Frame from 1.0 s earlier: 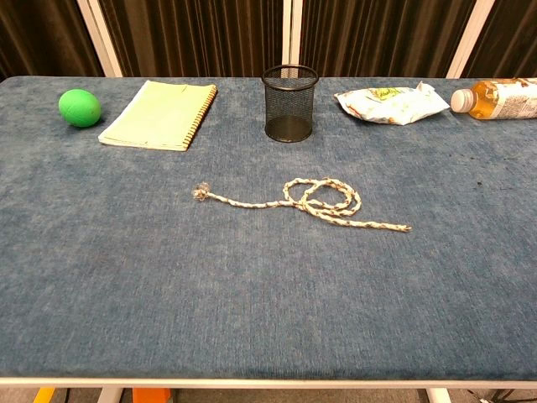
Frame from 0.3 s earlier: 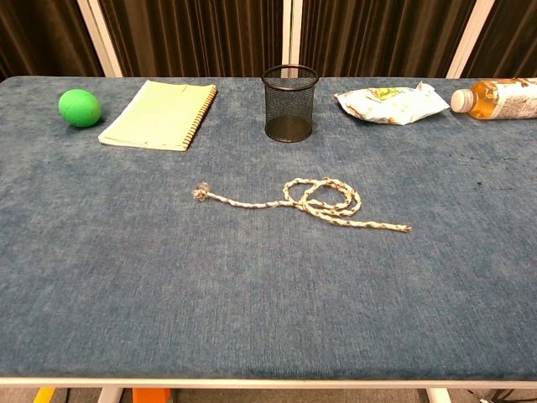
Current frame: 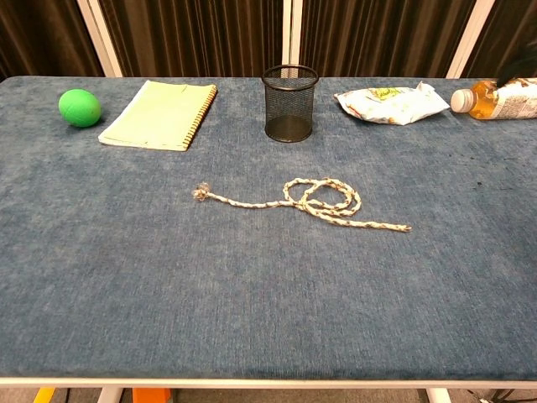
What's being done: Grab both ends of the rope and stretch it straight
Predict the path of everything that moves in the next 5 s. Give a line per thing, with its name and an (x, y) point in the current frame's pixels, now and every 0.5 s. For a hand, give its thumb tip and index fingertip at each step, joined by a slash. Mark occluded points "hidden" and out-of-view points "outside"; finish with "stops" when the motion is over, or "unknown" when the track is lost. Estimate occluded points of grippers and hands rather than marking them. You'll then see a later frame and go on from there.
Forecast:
braided white rope: (309, 202) (309, 202) (309, 202) (309, 202) (311, 199) (323, 188) (332, 183) (334, 183) (334, 184) (334, 183) (318, 171)
left robot hand: outside outside outside outside outside outside (174, 188)/(194, 156) (210, 203)/(221, 186) (219, 204)/(225, 195) (197, 191)/(201, 183) (108, 151)/(113, 141)
right robot hand: (535, 123)/(499, 85) (414, 200)/(392, 171) (373, 234)/(358, 214) (371, 228)/(358, 217) (381, 210)/(374, 204) (428, 148)/(420, 143) (454, 126)/(446, 122) (459, 131)/(451, 128) (461, 135)/(453, 133) (483, 133)/(474, 129) (535, 117)/(527, 111)

